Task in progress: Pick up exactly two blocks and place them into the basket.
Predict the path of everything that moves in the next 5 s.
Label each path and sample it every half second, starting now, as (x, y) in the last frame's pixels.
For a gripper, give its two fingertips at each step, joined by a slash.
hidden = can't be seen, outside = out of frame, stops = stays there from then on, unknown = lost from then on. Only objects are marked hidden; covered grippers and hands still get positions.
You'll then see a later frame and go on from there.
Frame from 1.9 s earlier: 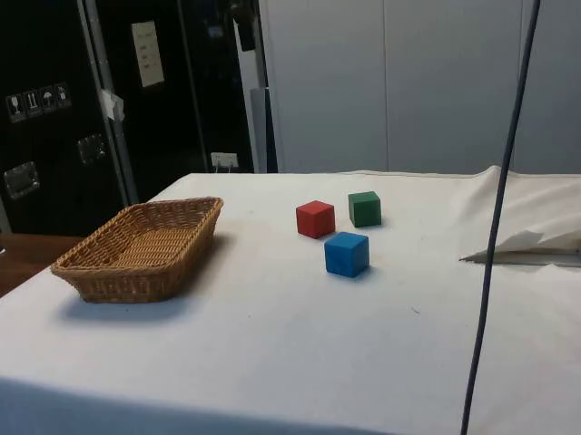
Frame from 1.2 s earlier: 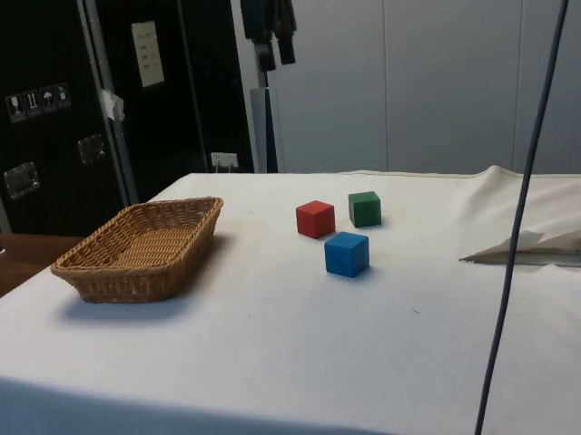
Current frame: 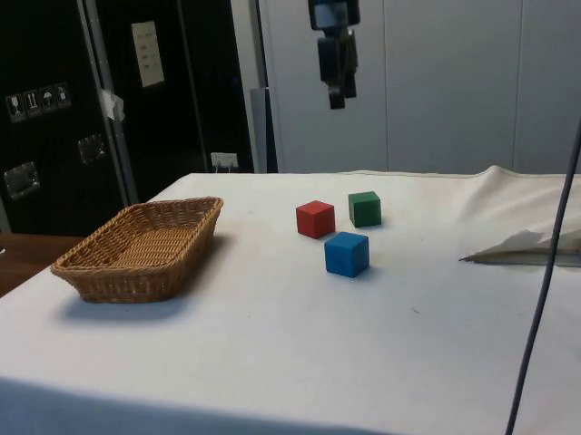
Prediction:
robot gripper: (338, 108)/(350, 96) (355, 129)/(366, 117) (362, 151)/(372, 138) (360, 175)/(371, 158) (360, 196)/(369, 176) (360, 201)/(369, 179) (356, 204)/(362, 181) (359, 208)/(364, 186) (363, 213)/(366, 191) (364, 210)/(366, 197) (360, 205)/(362, 191)

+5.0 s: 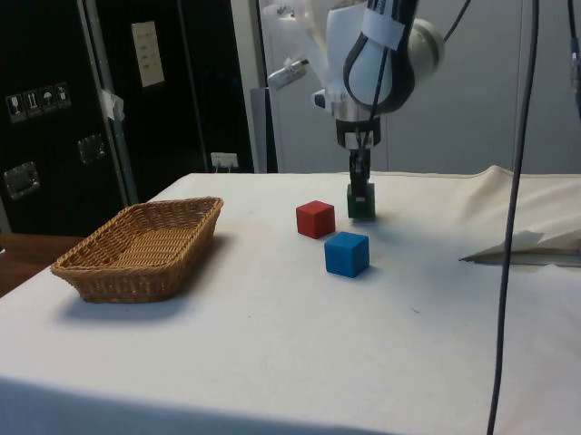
green cube: (361, 201) (342, 186) (323, 170) (306, 157) (290, 148) (276, 140) (265, 141) (247, 148) (209, 168) (172, 189) (149, 216)
robot gripper: (360, 205)/(362, 191) (341, 187)/(344, 176) (322, 170)/(327, 161) (303, 157)/(309, 148) (287, 147)/(294, 139) (271, 138)/(280, 130) (260, 140)/(270, 132) (240, 146)/(252, 139) (201, 167)/(216, 159) (162, 189)/(179, 179) (138, 216)/(159, 203)

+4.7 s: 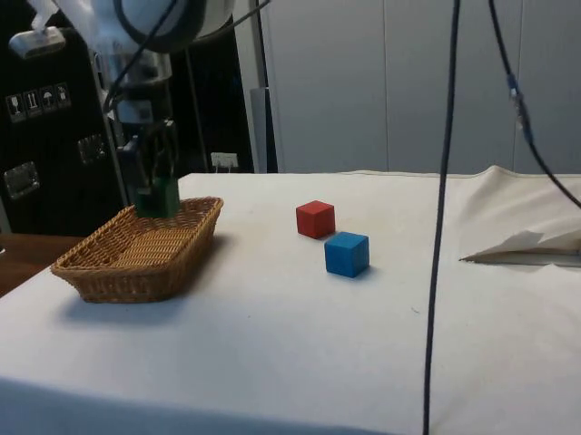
green cube: (157, 198) (144, 227) (132, 257) stops
robot gripper: (146, 198)/(164, 187) (133, 229)/(155, 214) (119, 260)/(145, 242) (121, 251)/(149, 227) (126, 238)/(155, 212) (141, 214)/(170, 191) (156, 190)/(184, 170) (179, 177)/(207, 159) (207, 171)/(235, 153) (240, 171)/(264, 153) (278, 180)/(295, 160)

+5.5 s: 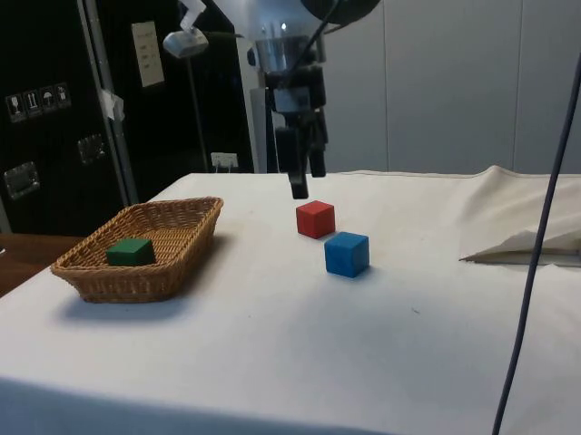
blue cube: (347, 254) (347, 254) (347, 254) (347, 254) (347, 254) (347, 254) (346, 255) (346, 256) (345, 258) (339, 255) (327, 246)
robot gripper: (300, 198)/(319, 176) (321, 213)/(340, 189) (338, 215)/(356, 192) (340, 231)/(362, 208) (337, 233)/(361, 215) (333, 246)/(359, 227) (330, 260)/(357, 241) (329, 266)/(355, 245) (333, 267)/(352, 248) (331, 263)/(346, 245) (320, 252)/(335, 235)

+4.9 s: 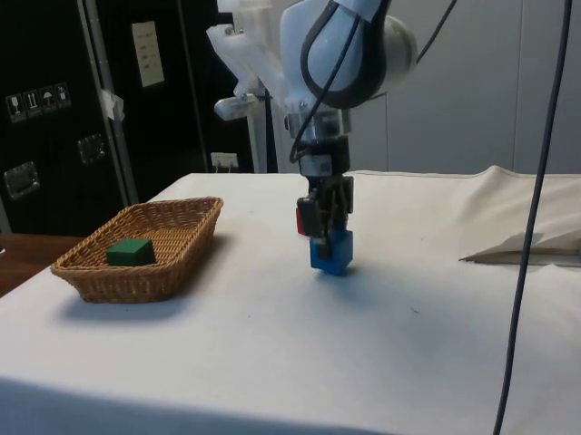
blue cube: (331, 251) (308, 227) (285, 212) (266, 196) (242, 177) (218, 164) (193, 179) (176, 202) (172, 222) (170, 227) (170, 228)
robot gripper: (324, 257)/(340, 240) (301, 234)/(316, 217) (278, 218)/(293, 202) (258, 202)/(274, 188) (234, 182)/(250, 169) (210, 169)/(227, 156) (186, 183)/(202, 169) (169, 208)/(185, 191) (164, 226)/(184, 207) (159, 226)/(186, 205) (164, 200)/(193, 181)

